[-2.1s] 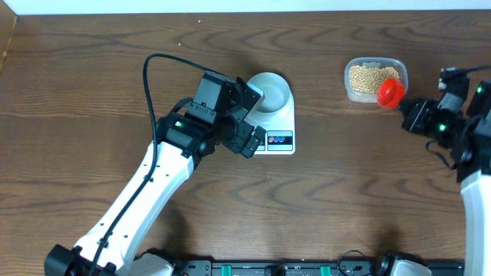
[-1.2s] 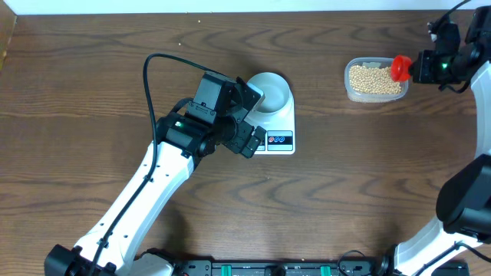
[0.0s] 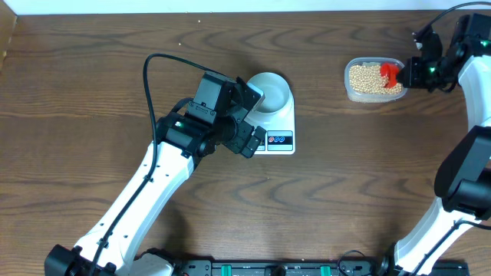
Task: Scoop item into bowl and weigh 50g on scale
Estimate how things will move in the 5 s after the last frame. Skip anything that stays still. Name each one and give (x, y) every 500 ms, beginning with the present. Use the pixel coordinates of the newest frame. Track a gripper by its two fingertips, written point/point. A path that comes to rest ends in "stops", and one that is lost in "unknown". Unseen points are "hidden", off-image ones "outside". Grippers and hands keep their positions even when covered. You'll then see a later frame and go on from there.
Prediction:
red measuring scoop: (392, 74) (387, 76) (383, 78) (378, 81) (385, 77) (393, 71) (396, 64) (372, 58) (334, 66) (297, 74) (283, 79)
robot's right gripper: (397, 77)/(397, 77) (385, 83)/(385, 83) (381, 85)/(381, 85) (387, 86)/(387, 86) (400, 83)/(400, 83) (412, 81)/(412, 81) (415, 73)/(415, 73) (389, 67)/(389, 67) (348, 69)/(348, 69) (315, 78)/(315, 78) (290, 88)/(290, 88)

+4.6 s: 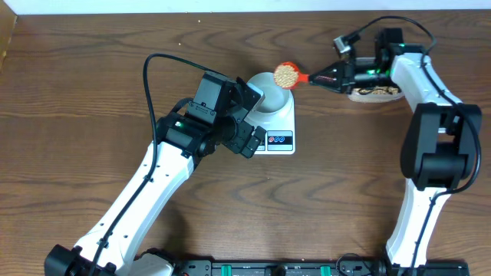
red measuring scoop: (290, 76) (281, 80) (273, 84) (272, 84) (274, 84) (274, 83) (274, 82) (274, 82) stops
robot's right gripper: (309, 80)/(309, 80) (288, 90)/(288, 90) (285, 86)/(285, 86) (283, 85)/(283, 85) stops

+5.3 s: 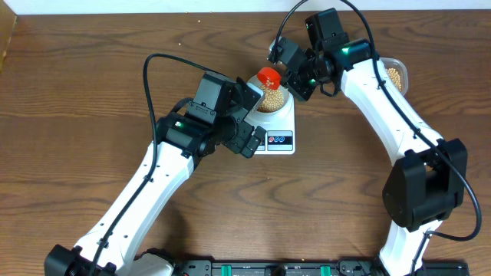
red measuring scoop: (271, 78) (270, 78) (270, 72) (355, 56) (396, 62) (384, 75) (386, 80) (390, 72) (376, 57) (332, 63) (302, 74)
robot's right gripper: (282, 83)/(282, 83) (282, 83)/(282, 83) (284, 77)/(284, 77) (370, 50)/(370, 50) (407, 70)/(407, 70) (393, 85)/(393, 85) (390, 84)/(390, 84) (407, 79)/(407, 79) (391, 65)/(391, 65) (330, 69)/(330, 69) (298, 79)/(298, 79)

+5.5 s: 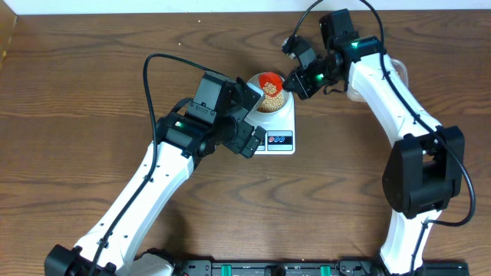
red measuring scoop: (272, 84) (271, 83) (271, 81) (268, 81) (272, 81) (272, 81) (272, 81) (272, 81) (273, 76) (273, 73) (303, 71)
robot's right gripper: (285, 86)/(285, 86) (284, 82)/(284, 82) (280, 84)/(280, 84) (278, 86)/(278, 86) (283, 85)/(283, 85) (283, 85)/(283, 85) (283, 85)/(283, 85) (283, 85)/(283, 85) (283, 81)/(283, 81) (283, 79)/(283, 79) (318, 57)/(318, 57)

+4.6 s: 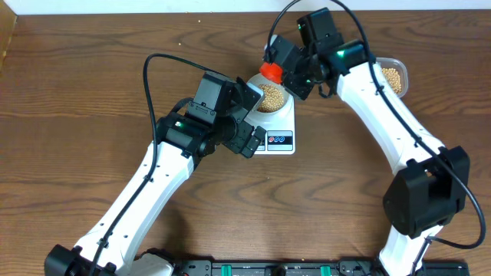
red measuring scoop: (273, 73) (310, 70) (348, 68) (377, 67) (374, 74) (371, 74) (367, 71) (374, 68) (367, 63) (317, 67) (283, 77)
robot's right gripper: (284, 78)/(284, 78) (341, 49)/(341, 49) (388, 60)/(388, 60) (385, 71)/(385, 71) (381, 79)/(381, 79) (378, 77)/(378, 77) (376, 74)/(376, 74) (394, 72)/(394, 72) (381, 69)/(381, 69) (330, 73)/(330, 73) (294, 81)/(294, 81)

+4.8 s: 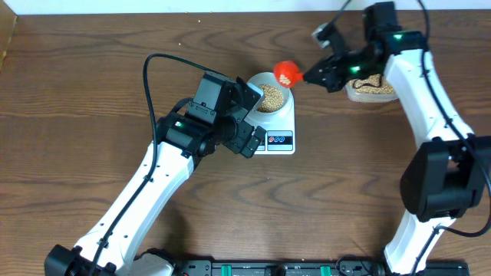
red measuring scoop: (289, 74) (274, 80) (273, 75) (272, 76) (275, 74) (277, 73) (277, 74) (275, 75) (274, 79) (273, 82) (273, 84)
robot's right gripper: (303, 78)/(303, 78) (287, 83)/(287, 83) (285, 80)/(285, 80) (285, 80)/(285, 80) (288, 78)/(288, 78) (290, 77)/(290, 77) (290, 78)/(290, 78) (287, 80)/(287, 80) (286, 81)/(286, 81) (285, 85)/(285, 85) (281, 87)/(281, 87)

